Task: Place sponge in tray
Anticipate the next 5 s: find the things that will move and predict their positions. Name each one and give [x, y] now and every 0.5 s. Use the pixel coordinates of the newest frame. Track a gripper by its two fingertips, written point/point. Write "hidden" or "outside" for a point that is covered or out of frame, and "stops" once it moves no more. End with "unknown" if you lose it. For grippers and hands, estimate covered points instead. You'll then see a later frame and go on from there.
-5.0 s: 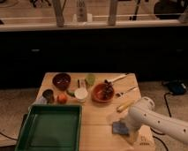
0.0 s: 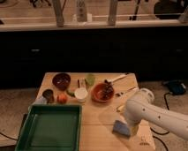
robot's right gripper: [132, 135]/[122, 116] [133, 140]/[122, 119] [133, 141]/[122, 119] stops

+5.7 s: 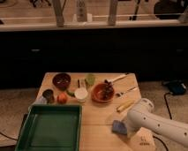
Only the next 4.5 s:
blue sponge: [120, 128] [115, 127] [110, 126] [105, 125] [100, 124] [95, 123] [90, 122] [85, 121] [80, 120] [77, 119]
robot's right gripper: [128, 136]/[124, 126] [124, 128]/[123, 127] [117, 123]/[116, 122] [107, 118]/[106, 117] [96, 114]/[95, 113] [91, 114]/[90, 113] [86, 114]/[85, 113] [83, 115]/[81, 114] [81, 114]/[80, 114] [78, 114]/[77, 114]

